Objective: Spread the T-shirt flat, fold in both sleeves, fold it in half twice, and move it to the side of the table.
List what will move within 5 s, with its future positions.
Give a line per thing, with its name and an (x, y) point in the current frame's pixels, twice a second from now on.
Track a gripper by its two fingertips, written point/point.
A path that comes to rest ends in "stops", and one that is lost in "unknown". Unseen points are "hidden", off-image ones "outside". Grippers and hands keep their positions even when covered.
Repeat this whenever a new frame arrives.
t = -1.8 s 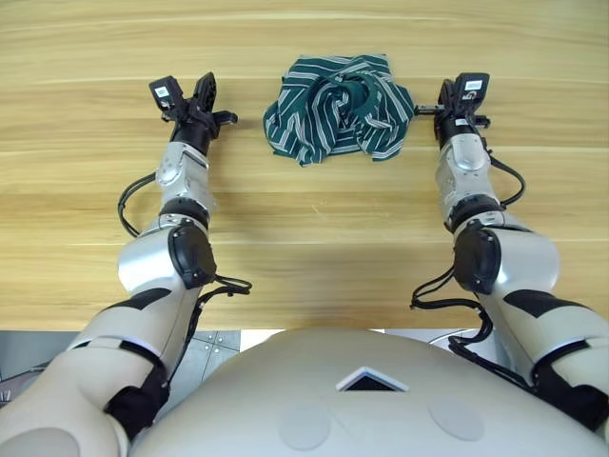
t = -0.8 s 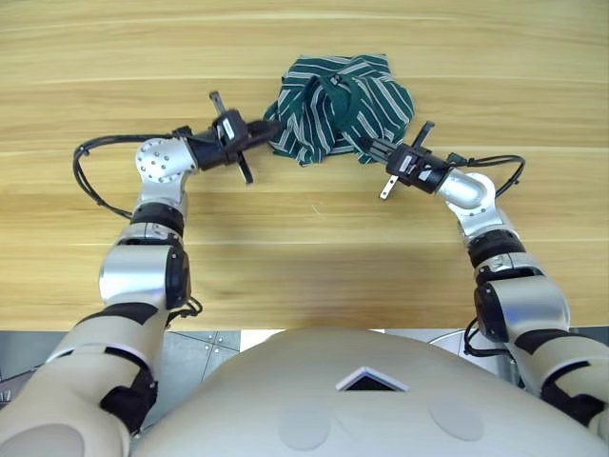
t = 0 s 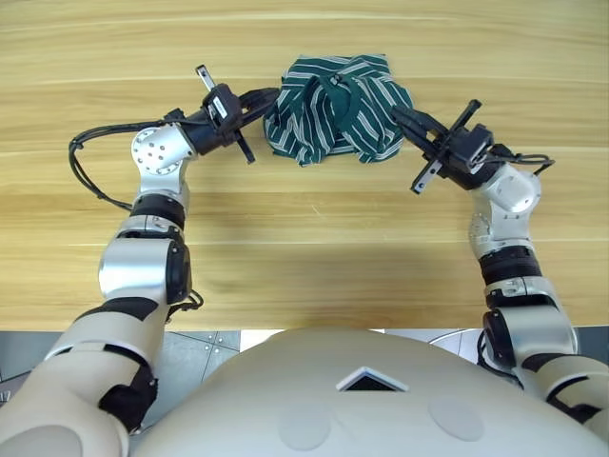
green striped T-shirt: (339, 108) (339, 108) (339, 108) (339, 108) (335, 105) (335, 104) (335, 104) (335, 103) (336, 104) (346, 112) (377, 131)
left gripper: (280, 89)/(281, 92) (277, 102)/(278, 106) (281, 114)/(281, 118) (286, 125)/(286, 129) (289, 132)/(289, 136) (267, 130)/(267, 134) (279, 84)/(279, 88) (282, 111)/(281, 115) (285, 133)/(284, 136) (277, 132)/(276, 136) (246, 127)/(245, 131)
right gripper: (394, 106)/(391, 110) (380, 118)/(377, 122) (383, 115)/(380, 119) (390, 108)/(387, 112) (383, 115)/(381, 119) (424, 151)/(424, 154) (433, 61)/(432, 65) (401, 87)/(400, 91) (377, 111)/(377, 115) (395, 130)/(395, 133) (439, 152)/(439, 156)

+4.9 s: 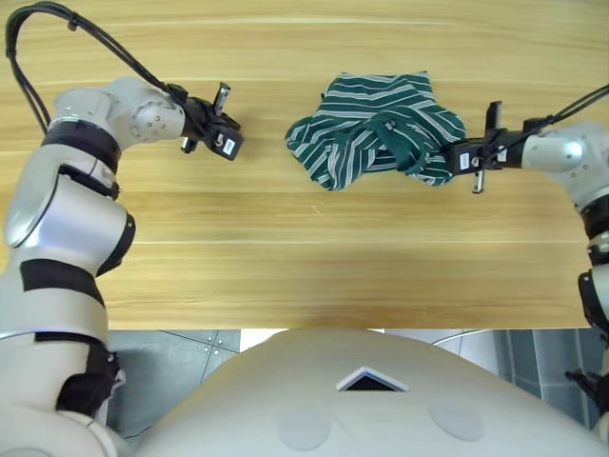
green striped T-shirt: (377, 130) (375, 135) (374, 139) (374, 147) (375, 158) (367, 161) (360, 164) (360, 164) (360, 164) (363, 166) (397, 174)
left gripper: (241, 126)/(240, 129) (266, 132)/(265, 136) (292, 138)/(291, 142) (306, 143)/(305, 147) (300, 148)/(299, 152) (278, 157)/(278, 160) (258, 166)/(258, 169) (289, 173)/(289, 177) (304, 165)/(304, 169) stops
right gripper: (441, 149)/(441, 153) (433, 161)/(433, 165) (424, 172)/(424, 176) (425, 185)/(425, 189) (436, 194)/(436, 198) (436, 182)/(436, 186) (438, 179)/(438, 182) (443, 202)/(443, 205) (430, 208)/(430, 211) (438, 212)/(438, 216) (489, 188)/(489, 191)

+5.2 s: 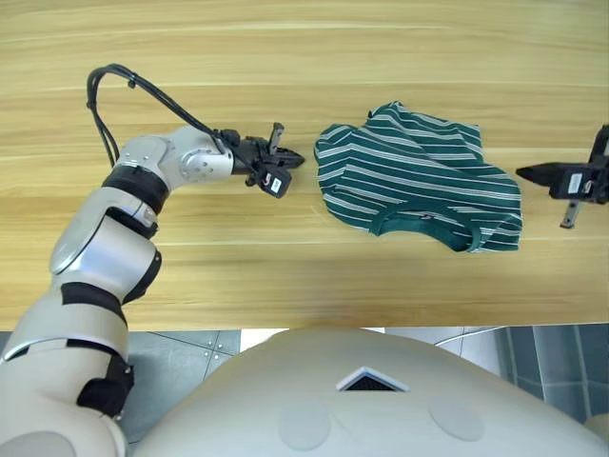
green striped T-shirt: (418, 178) (418, 177) (404, 177) (368, 177) (344, 178) stops
left gripper: (304, 158)/(304, 161) (331, 162)/(331, 165) (343, 162)/(343, 166) (335, 158)/(335, 162) (322, 138)/(322, 143) (300, 115)/(302, 123) (280, 168)/(282, 189) (272, 205)/(274, 232) (278, 216)/(279, 238) (280, 219)/(280, 242) (282, 222)/(281, 246)
right gripper: (516, 170)/(516, 173) (441, 155)/(441, 158) (375, 148)/(374, 152) (321, 154)/(320, 158) (292, 153)/(291, 156) (315, 149)/(313, 155) (397, 188)/(391, 205) (443, 217)/(433, 240) (438, 225)/(425, 247) (436, 223)/(423, 244) (434, 221)/(422, 242)

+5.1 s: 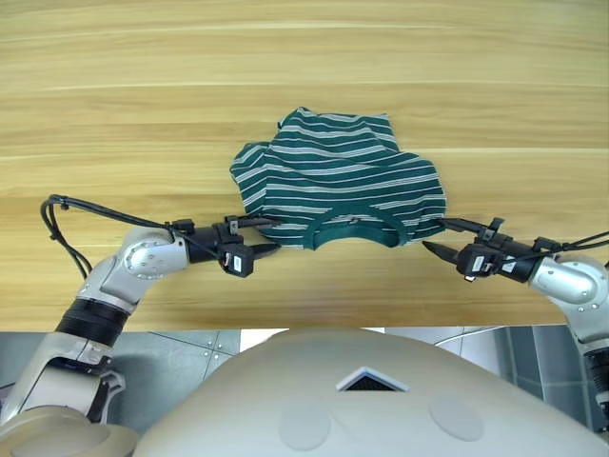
green striped T-shirt: (340, 178) (340, 178) (340, 175) (342, 170) (353, 197) (351, 120) (346, 30) (340, 150) (344, 179) (353, 138) (354, 17)
left gripper: (283, 223)/(282, 247) (284, 227)/(282, 240) (281, 219)/(281, 223) (259, 189)/(259, 195) (171, 180)/(167, 194) outside outside (247, 210)/(246, 215) (223, 219)/(221, 228) (123, 181)/(114, 196) outside
right gripper: (434, 221)/(422, 242) (428, 227)/(421, 239) (425, 221)/(424, 225) (441, 187)/(439, 191) outside outside outside (442, 202)/(441, 207) (434, 243)/(434, 248) outside outside

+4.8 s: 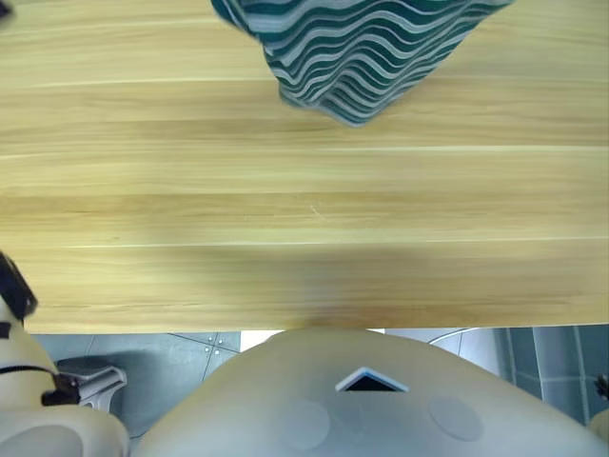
green striped T-shirt: (362, 19) (343, 14) (324, 10) (366, 69) (339, 149) (327, 165) (322, 171) stops
left gripper: outside outside outside (285, 178)/(285, 183) (265, 243)/(264, 248) (262, 250)/(259, 268) (250, 223)/(252, 255) (242, 196)/(248, 233) (236, 189)/(241, 227) (233, 186)/(241, 220) (224, 185)/(232, 222)
right gripper: outside outside outside (505, 36)/(501, 42) (426, 232)/(425, 237) (411, 255)/(411, 278) (451, 186)/(438, 218) (474, 149)/(455, 182) (476, 180)/(462, 214) (451, 168)/(437, 200) (468, 159)/(449, 194)

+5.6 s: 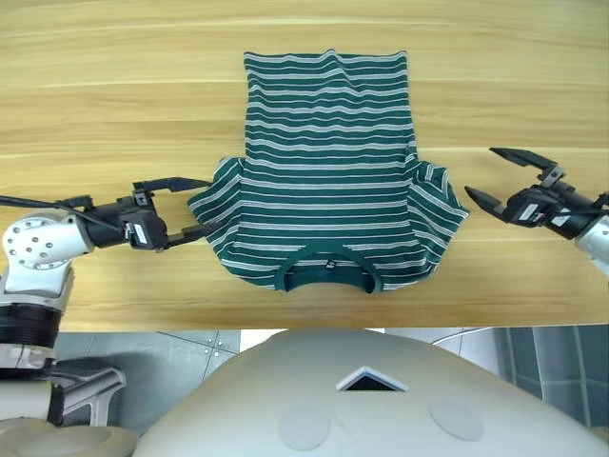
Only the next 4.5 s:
left gripper: (213, 184)/(222, 225) (191, 181)/(196, 224) (199, 194)/(199, 218) (197, 200)/(197, 209) (207, 197)/(206, 201) (221, 188)/(220, 194) (248, 185)/(247, 191) (272, 184)/(271, 192) (287, 186)/(287, 199) (303, 188)/(303, 206)
right gripper: (489, 149)/(464, 187) (488, 150)/(462, 187) (484, 153)/(458, 190) (482, 155)/(457, 192) (479, 157)/(454, 193) (470, 160)/(447, 197) (465, 159)/(443, 196) (463, 158)/(442, 194) stops

